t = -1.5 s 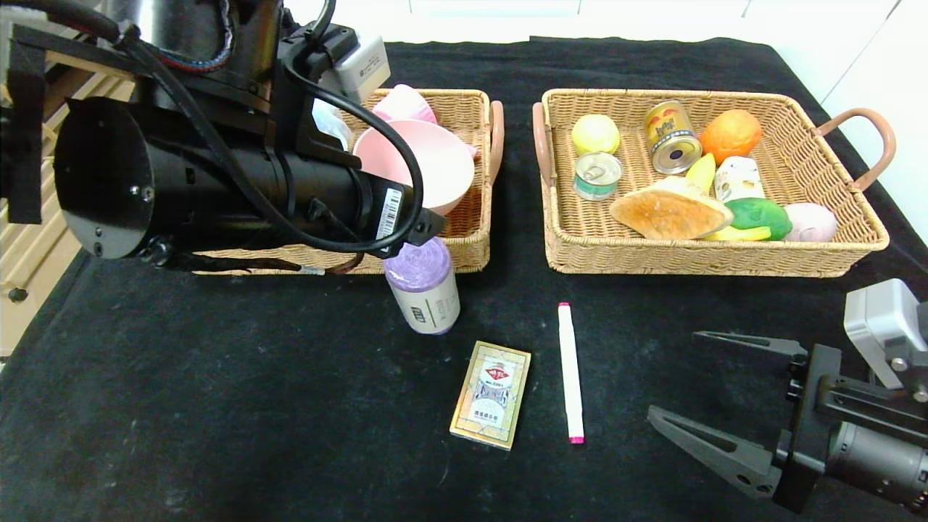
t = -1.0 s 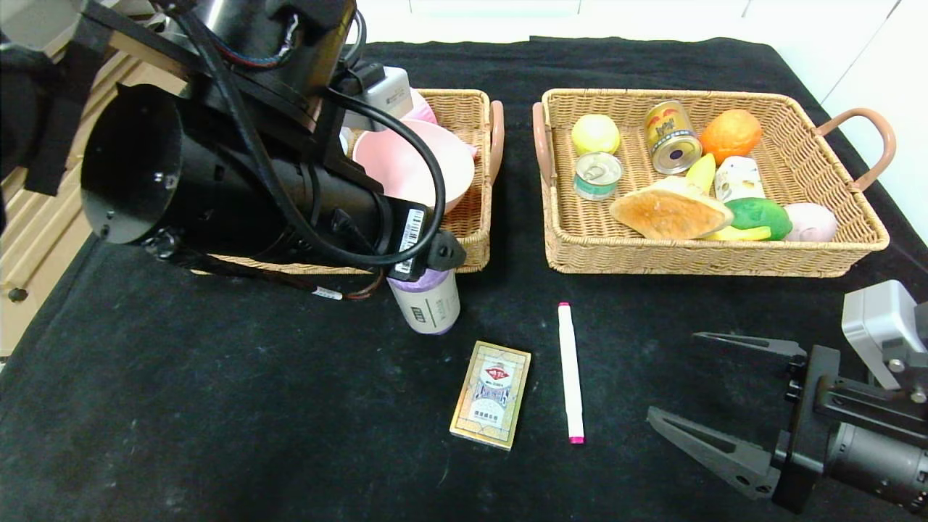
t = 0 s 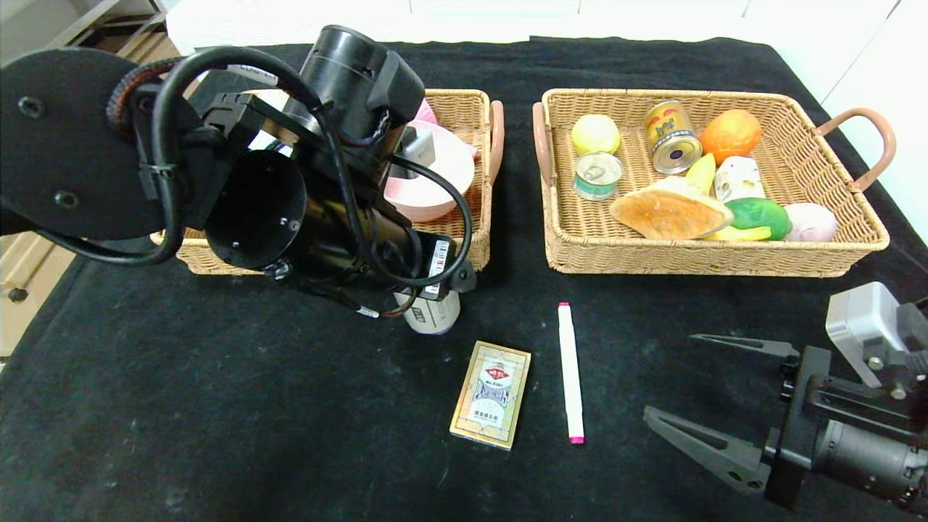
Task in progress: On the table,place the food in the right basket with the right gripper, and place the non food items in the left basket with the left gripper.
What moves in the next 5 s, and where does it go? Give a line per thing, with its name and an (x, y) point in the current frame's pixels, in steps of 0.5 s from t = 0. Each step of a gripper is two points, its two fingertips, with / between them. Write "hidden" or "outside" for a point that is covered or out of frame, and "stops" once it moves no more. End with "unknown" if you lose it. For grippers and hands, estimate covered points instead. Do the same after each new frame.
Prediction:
purple roll with white label: (422, 284) (423, 284) (425, 284) (425, 284) (423, 287) (382, 269) (312, 214) (299, 154) (308, 142) (309, 151) (315, 180)
robot's left gripper: (381, 263)/(464, 279) (388, 268)/(462, 283) (404, 276)/(450, 285) (406, 278)/(451, 288) (402, 281)/(448, 292) (354, 261)/(407, 272) (275, 206)/(331, 211) (263, 144)/(315, 146) (276, 134)/(325, 137) (277, 139)/(324, 142) (267, 146)/(335, 151)

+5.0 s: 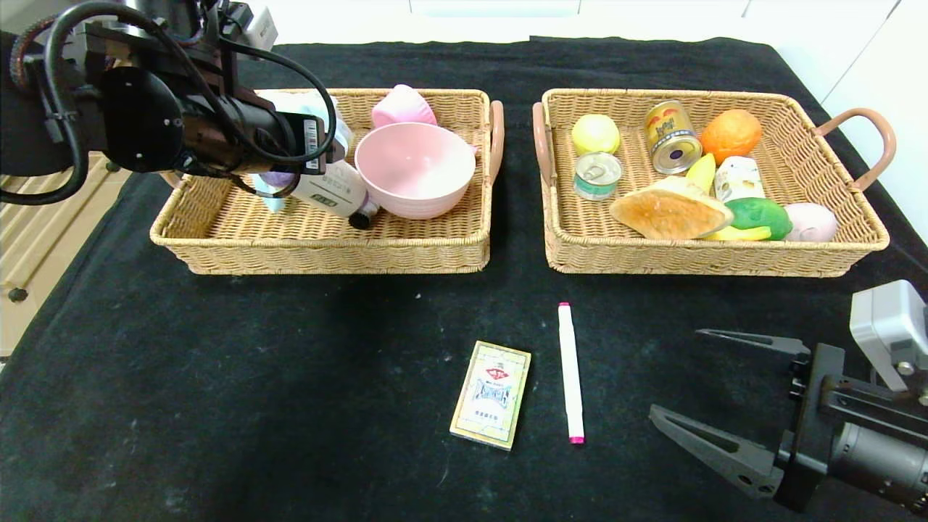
purple roll with white label: (315, 180) (291, 189) (267, 199) hidden (267, 199) stops
robot's left gripper: (267, 146)/(335, 151) (254, 173)/(336, 182) (277, 235)/(365, 256) (342, 288)/(427, 326) (425, 306)/(510, 343) (449, 334)/(532, 375) (460, 347)/(542, 390) (459, 351)/(541, 395) (460, 355)/(540, 398) (456, 364)/(536, 406) (466, 369)/(527, 400)

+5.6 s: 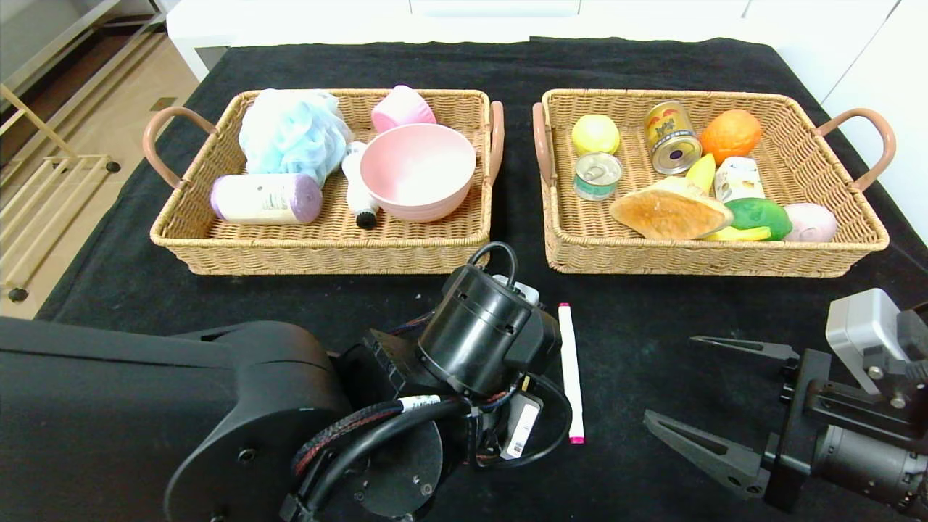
playing card box: (492, 394) (491, 394) (479, 383) (453, 354) (426, 325) (364, 272) (315, 226) (317, 194) (319, 165) hidden hidden
robot's left gripper: (474, 375)/(520, 398) (472, 372)/(519, 395) (464, 363)/(512, 387) (431, 339)/(481, 359) (400, 307)/(451, 323) (333, 252)/(385, 261) (294, 213)/(345, 220) (278, 172)/(328, 175) (294, 156)/(344, 158) (290, 164)/(358, 168) (303, 180)/(380, 187)

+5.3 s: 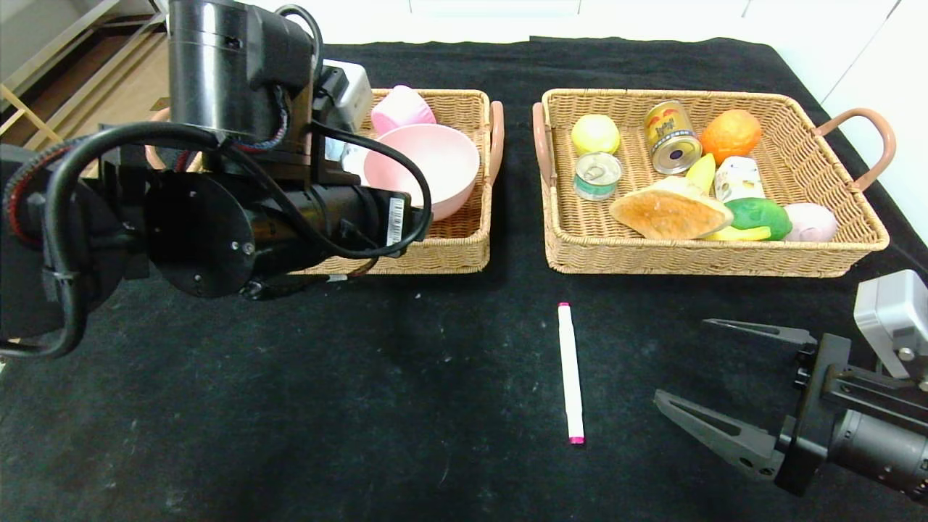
robot's left gripper: (338, 200)/(423, 213) (424, 259)/(511, 271) (470, 297)/(558, 315) (512, 311)/(599, 331) (517, 327)/(602, 349) (518, 338)/(601, 360) (533, 346)/(583, 359) (551, 354)/(561, 357) (551, 354)/(561, 357) (542, 337)/(553, 340) (489, 282)/(500, 285)
robot's right gripper: (665, 395)/(710, 327) (679, 374)/(726, 309) (697, 360)/(745, 294) (709, 353)/(758, 285) (709, 354)/(758, 285) (706, 356)/(754, 288) (703, 358)/(752, 290) stops

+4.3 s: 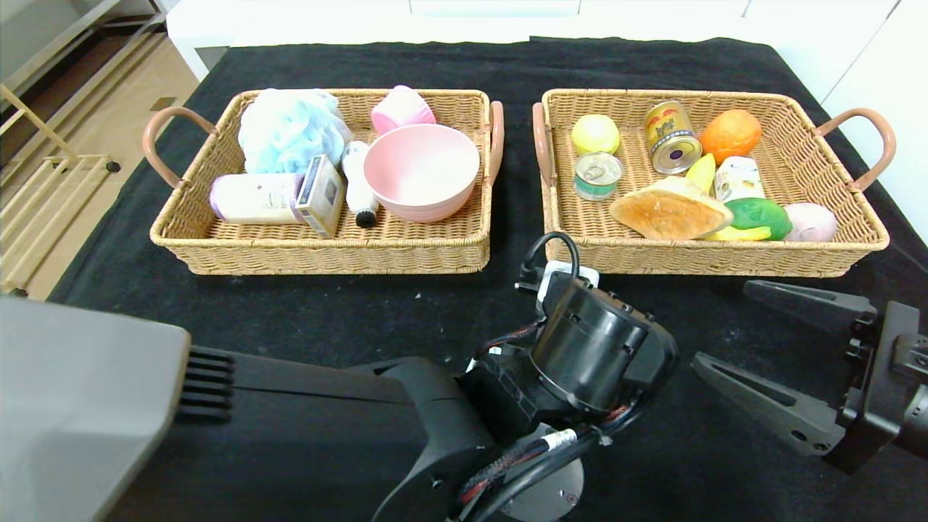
white marker with pink ends: hidden hidden (397, 215) (357, 182) (326, 158) (324, 156) (333, 175) (338, 202) stops
robot's left gripper: (548, 348)/(557, 351) (516, 294)/(527, 298) (434, 239)/(446, 242) (347, 170)/(357, 171) (318, 140)/(328, 141) (313, 141)/(323, 142) (317, 144)/(348, 147) (309, 147)/(369, 153) (304, 176)/(381, 188) (232, 260)/(329, 293) (2, 342)/(121, 384)
robot's right gripper: (704, 358)/(752, 289) (704, 362)/(752, 292) (700, 368)/(747, 298) (696, 373)/(743, 302) (695, 373)/(742, 303) (694, 373)/(741, 303) (693, 373)/(740, 304) (693, 374)/(739, 304) (692, 374)/(740, 306) (734, 375)/(792, 317) outside

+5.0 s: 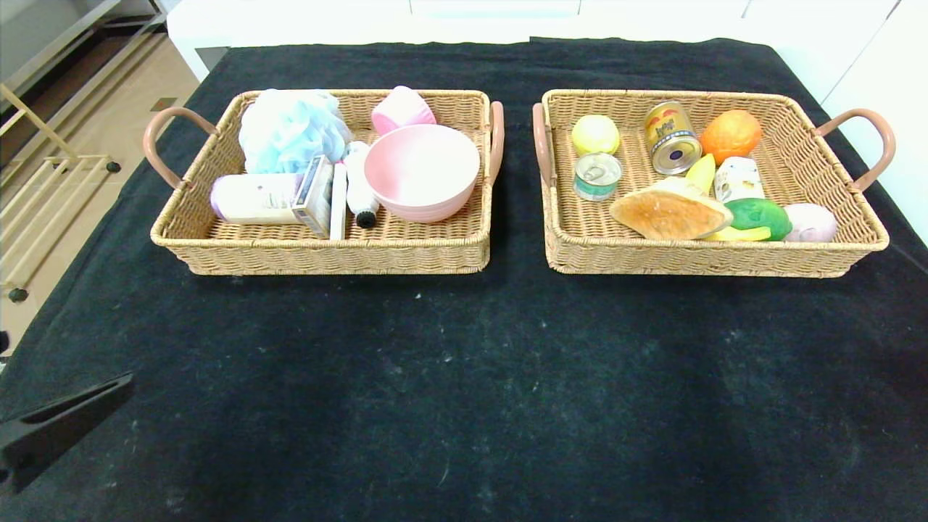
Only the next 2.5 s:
robot's left gripper: (2, 342)/(121, 384) outside outside outside outside outside

